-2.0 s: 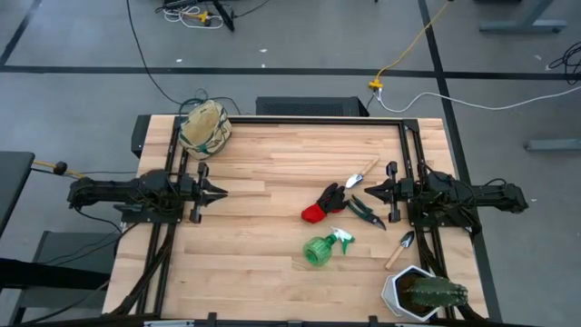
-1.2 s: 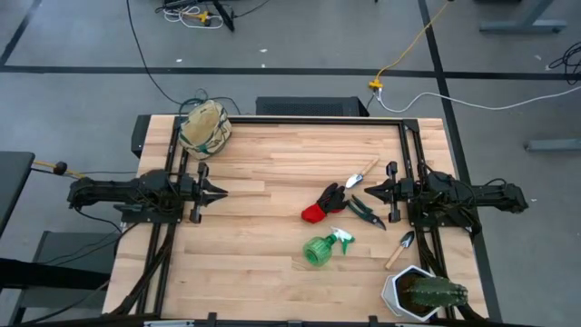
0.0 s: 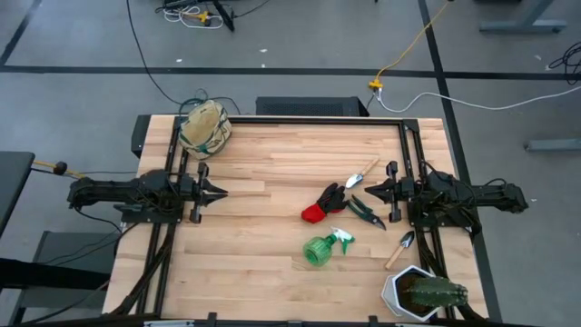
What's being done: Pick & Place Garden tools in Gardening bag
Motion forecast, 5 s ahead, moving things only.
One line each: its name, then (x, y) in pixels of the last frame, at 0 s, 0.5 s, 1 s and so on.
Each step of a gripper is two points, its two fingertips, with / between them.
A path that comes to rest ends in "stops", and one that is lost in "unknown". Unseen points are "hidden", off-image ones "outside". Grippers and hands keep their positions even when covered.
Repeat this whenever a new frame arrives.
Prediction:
robot's right gripper: (365, 190)/(365, 190) (368, 185)/(368, 185) (364, 180)/(364, 180) (358, 189)/(358, 189) (349, 199)/(349, 199) (347, 197)/(347, 197) (341, 203)/(341, 203) (335, 204)/(335, 202) (331, 206)/(330, 202) (335, 218)/(330, 207) (342, 224)/(335, 209)

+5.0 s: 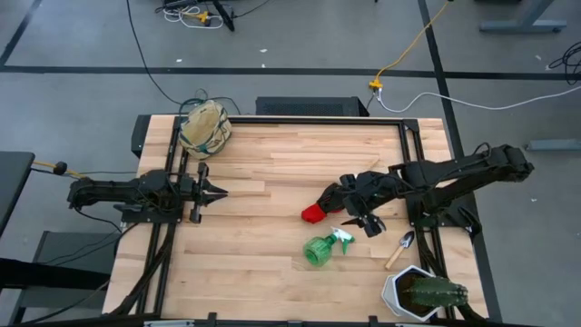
green spray bottle: (324, 248) (324, 248) (324, 248) (324, 248) (324, 248) (324, 248) (324, 248) (322, 248) (315, 249) (308, 250) (292, 233)
robot's right gripper: (342, 224)/(335, 209) (345, 232)/(337, 217) (342, 237)/(334, 223) (342, 244)/(333, 231) (337, 247)/(328, 234) (337, 248)/(328, 235) (336, 248)/(327, 236) (334, 246)/(329, 238) (334, 245)/(329, 238) (322, 247)/(317, 239) (300, 234)/(296, 224)

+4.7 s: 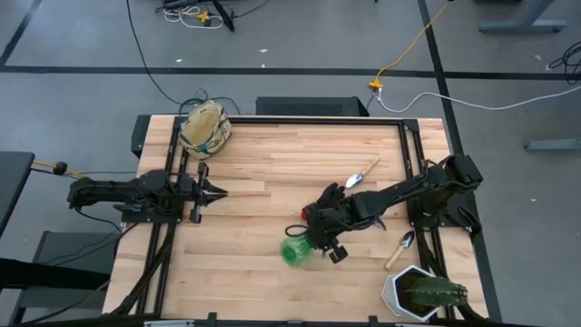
green spray bottle: (302, 247) (286, 224) (293, 173) (310, 136) (321, 111) (325, 102) (335, 89) (350, 73) (363, 63) (372, 55) (380, 49)
robot's left gripper: (228, 193)/(228, 196) (228, 193)/(228, 196) (228, 193)/(228, 196) (228, 193)/(228, 196) (228, 193)/(228, 196) (228, 191)/(228, 194) (228, 191)/(228, 194) (228, 190)/(228, 193) (222, 182)/(222, 185) (211, 168)/(211, 171) (214, 161)/(214, 165)
robot's right gripper: (313, 245)/(308, 237) (297, 224)/(294, 214) (300, 181)/(300, 171) (315, 144)/(318, 134) (320, 122)/(322, 112) (319, 117)/(321, 106) (322, 103)/(324, 93) (326, 96)/(328, 85) (343, 77)/(343, 67) (355, 64)/(354, 55) (353, 65)/(352, 56)

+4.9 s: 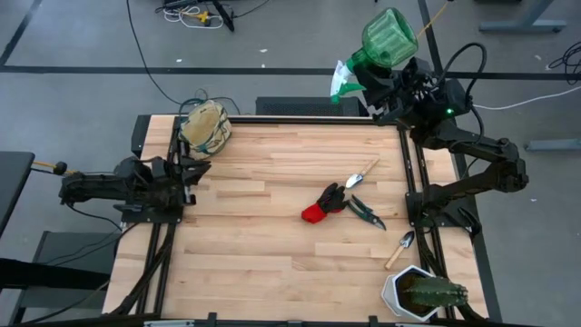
green spray bottle: (380, 49) (379, 50) (380, 49) (381, 48) (382, 48) (384, 47) (386, 45) (372, 48) (355, 51) (341, 53) (342, 53)
robot's left gripper: (212, 163)/(212, 166) (220, 151)/(221, 154) (236, 141)/(237, 144) (258, 126)/(260, 130) (272, 117)/(275, 122) (276, 107)/(284, 120) (283, 99)/(293, 110) (286, 98)/(297, 108) (284, 98)/(296, 108) (281, 85)/(294, 96) (292, 90)/(303, 100)
robot's right gripper: (354, 65)/(353, 56) (352, 66)/(351, 57) (353, 65)/(352, 56) (355, 64)/(354, 55) (355, 64)/(354, 55) (357, 63)/(355, 54) (365, 59)/(362, 50) (348, 63)/(345, 55) (323, 69)/(319, 63) stops

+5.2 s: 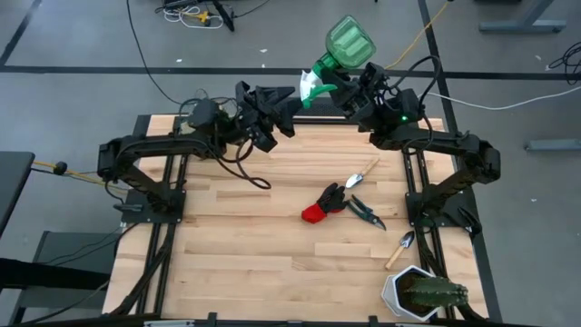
green spray bottle: (342, 53) (344, 52) (336, 56) (333, 58) (330, 59) (331, 61) (332, 62) (333, 63) (326, 56) (307, 39) (293, 30)
robot's left gripper: (294, 89)/(306, 99) (294, 87)/(306, 97) (293, 84)/(305, 94) (293, 84)/(305, 94) (296, 88)/(304, 95) (299, 91)/(303, 95) (300, 92)/(303, 95) (300, 92)/(304, 95) (298, 87)/(302, 90) (282, 74)/(286, 77) (265, 63)/(269, 67)
robot's right gripper: (322, 69)/(318, 63) (324, 68)/(319, 62) (316, 73)/(312, 68) (313, 75)/(309, 70) (312, 76)/(308, 71) (312, 76)/(308, 71) (312, 76)/(308, 71) (312, 77)/(307, 70) (312, 78)/(306, 71) (313, 81)/(307, 73) (310, 88)/(304, 78)

